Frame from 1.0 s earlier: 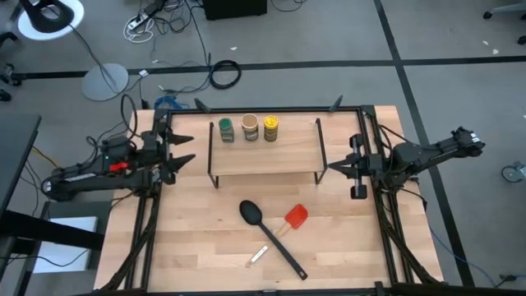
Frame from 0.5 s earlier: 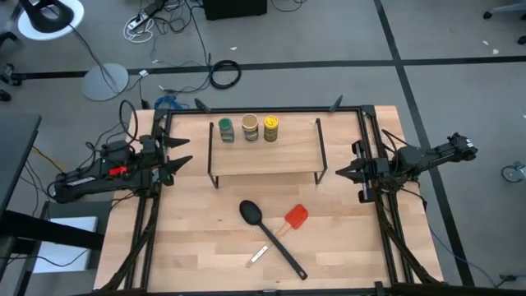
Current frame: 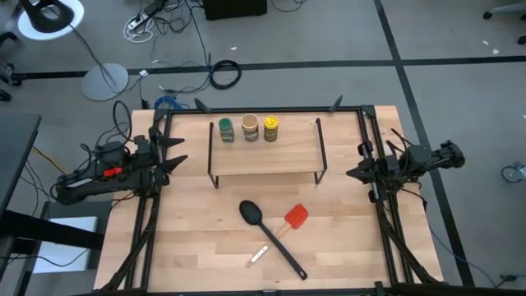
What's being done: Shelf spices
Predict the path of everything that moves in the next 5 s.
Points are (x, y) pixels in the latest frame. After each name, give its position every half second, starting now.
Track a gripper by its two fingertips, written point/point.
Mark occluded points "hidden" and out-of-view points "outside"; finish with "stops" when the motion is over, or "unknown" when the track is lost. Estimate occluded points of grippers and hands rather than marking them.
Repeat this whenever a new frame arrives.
robot's left gripper: (185, 141)/(188, 155) (193, 146)/(196, 159) (199, 151)/(201, 165) (205, 157)/(206, 171) stops
robot's right gripper: (346, 173)/(346, 173) (336, 177)/(336, 177) (331, 179)/(331, 179) (331, 179)/(331, 179) (329, 176)/(329, 176) (328, 178)/(328, 177) (326, 182)/(326, 181) stops

